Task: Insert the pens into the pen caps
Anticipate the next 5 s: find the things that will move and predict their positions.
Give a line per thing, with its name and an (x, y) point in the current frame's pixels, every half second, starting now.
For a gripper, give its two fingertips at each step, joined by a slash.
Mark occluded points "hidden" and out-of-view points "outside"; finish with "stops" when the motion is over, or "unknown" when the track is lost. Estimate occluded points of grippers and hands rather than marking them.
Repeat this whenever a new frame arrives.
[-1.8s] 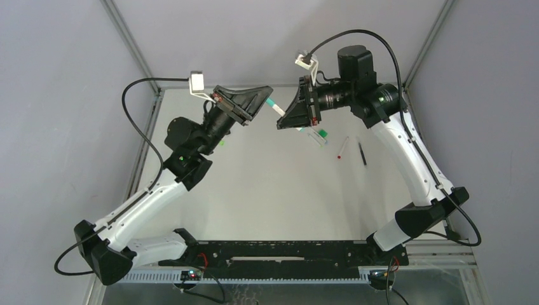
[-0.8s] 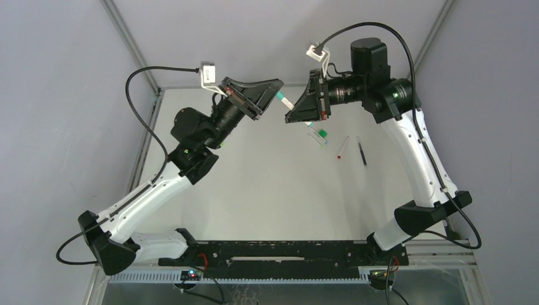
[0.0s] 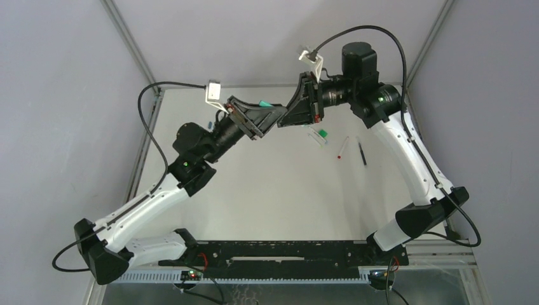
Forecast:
white pen with teal cap: (281, 113) (290, 123) (329, 139) (352, 146) (356, 150) (355, 154) stops
robot's left gripper: (283, 107)/(287, 110) (259, 138)/(268, 145) (244, 144)/(257, 145) (241, 142)/(254, 141) (238, 143)/(252, 141) (234, 144)/(248, 142) (234, 145)/(248, 143) (232, 146)/(247, 143) (232, 147)/(246, 144) (231, 146)/(245, 143) (236, 145)/(248, 141)
robot's right gripper: (276, 123)/(276, 121) (282, 128)/(283, 126) (320, 144)/(321, 144) (350, 147)/(353, 147) (353, 155)/(356, 155) (351, 155)/(356, 155) (346, 148)/(351, 148) (338, 147)/(344, 148) (338, 148)/(343, 149) (341, 152)/(345, 153) (344, 154)/(344, 154)

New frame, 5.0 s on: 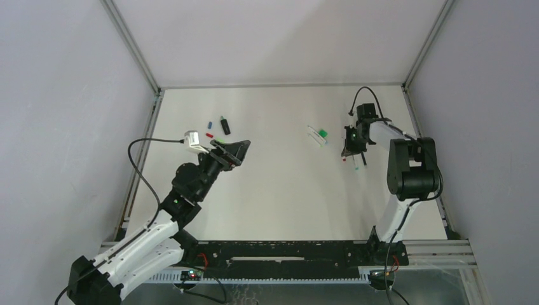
white pen with red tip: (345, 147) (338, 135) (307, 142) (303, 144) (294, 134) (273, 127) (267, 126) (267, 126) (268, 128) (277, 128) (295, 126)
robot's left gripper: (236, 145)/(248, 141) (263, 144)/(271, 140) (294, 139)/(301, 136) (303, 139)/(305, 139) (299, 131)/(299, 131) (271, 120)/(271, 120) (265, 120)/(265, 120) (267, 119)/(267, 119) (266, 118)/(267, 119) (243, 122)/(250, 126) (219, 134)/(236, 129)
robot's right gripper: (344, 154)/(344, 154) (339, 142)/(339, 142) (311, 149)/(311, 149) (306, 151)/(306, 151) (306, 143)/(307, 138) (305, 133)/(305, 112) (278, 148)/(276, 130) (267, 140)/(267, 132) (265, 137)/(265, 134) (275, 139)/(275, 137) (296, 137)/(296, 136)

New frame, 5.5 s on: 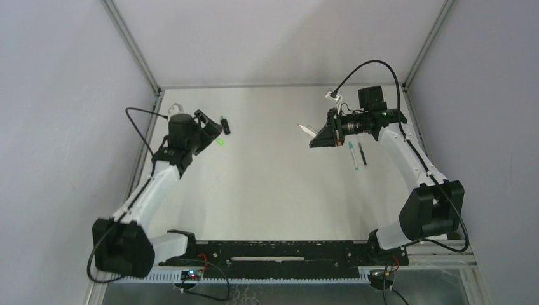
white pen with red tip: (311, 133) (314, 132) (317, 131) (318, 130) (319, 129) (319, 129) (305, 146) (303, 154) (304, 155) (301, 160) (290, 168)
red pen cap: hidden hidden (210, 136) (210, 135) (213, 136) (219, 167) (237, 186) (240, 191) (238, 193) (239, 190) (245, 182)
robot's left gripper: (206, 140)/(220, 127) (209, 133)/(216, 125) (205, 138)/(210, 132) (207, 138)/(211, 133) (212, 136)/(213, 135) (219, 168)/(220, 167) (239, 187)/(240, 186) (238, 192)/(241, 191) (233, 194)/(240, 192) (239, 192)/(239, 192) (247, 177)/(247, 177)
robot's right gripper: (310, 144)/(311, 143) (312, 145)/(312, 144) (315, 142)/(316, 141) (317, 141)/(317, 140) (319, 140)/(319, 139) (318, 140)/(319, 140) (305, 157)/(305, 156) (302, 165)/(302, 164) (303, 166)/(303, 164) (304, 168)/(304, 167) (298, 177)/(299, 176)

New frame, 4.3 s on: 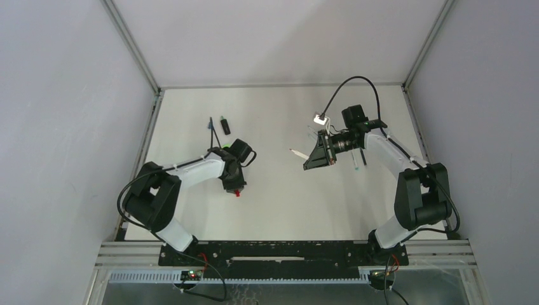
white pen with red tip: (304, 157) (294, 165) (283, 174) (267, 189) stops
red pen cap: (237, 193) (243, 185) (249, 176) (248, 180) (248, 182) stops
robot's left gripper: (237, 192)/(239, 192) (244, 184)/(244, 184) (250, 173)/(250, 173) (248, 178)/(248, 178) (248, 180)/(248, 180) stops
robot's right gripper: (304, 167)/(304, 166) (301, 176)/(301, 175) (283, 185)/(283, 184) (269, 201)/(271, 200) stops

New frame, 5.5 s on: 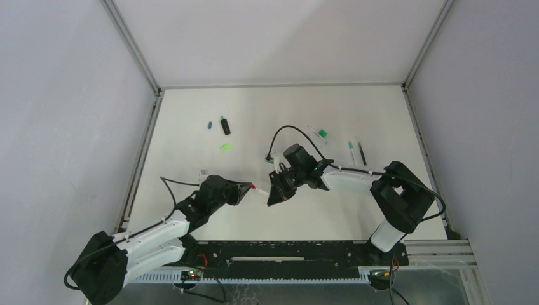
white pen with red tip: (266, 194) (266, 193) (266, 193) (268, 184) (274, 161) (284, 139) (286, 127) (286, 118) (284, 122) (281, 126) (280, 131)
red pen cap: (252, 186) (253, 187) (255, 187) (258, 177) (265, 154) (274, 131) (275, 117) (273, 105) (272, 108) (270, 116) (270, 120)
robot's left gripper: (250, 184)/(250, 184) (253, 185)/(253, 185) (255, 186)/(255, 186) (257, 179)/(257, 179) (262, 146)/(262, 146) (274, 128)/(274, 128) (280, 114)/(280, 114) (274, 105)/(274, 105) (273, 108)/(273, 109) (286, 127)/(289, 131) (283, 133)/(286, 142)
robot's right gripper: (268, 204)/(269, 203) (268, 203)/(270, 202) (268, 204)/(270, 203) (270, 195)/(272, 194) (275, 164)/(277, 162) (286, 147)/(288, 145) (292, 135)/(294, 132) (280, 130)/(281, 128) (278, 137)/(278, 135) (278, 142)/(278, 140) (280, 146)/(280, 144)

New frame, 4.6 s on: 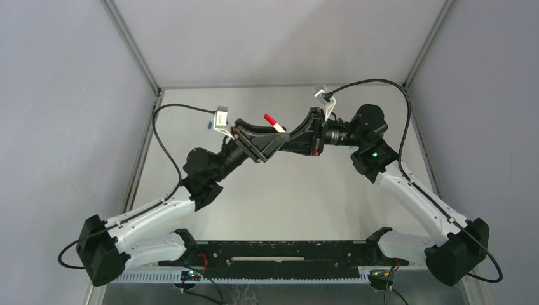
white pen with red tip: (280, 129) (281, 131) (282, 133) (283, 136) (284, 138) (285, 140) (289, 146) (290, 151) stops
red pen cap: (269, 119) (270, 121) (271, 123) (272, 125) (273, 128) (275, 130) (281, 135) (281, 140) stops
robot's left gripper: (285, 129)/(288, 135) (284, 134)/(287, 143) (284, 132)/(286, 140) (287, 135)/(288, 139) (286, 134)/(287, 137) (289, 139)/(289, 139) (294, 147)/(294, 147) (290, 142)/(291, 150) (273, 142)/(277, 161) (274, 127)/(277, 141) (282, 131)/(284, 137)
robot's right gripper: (278, 145)/(278, 143) (280, 147)/(280, 145) (280, 149)/(280, 147) (281, 151)/(280, 149) (280, 153)/(280, 151) (281, 156)/(281, 153) (283, 166)/(282, 161) (283, 166)/(283, 164) stops

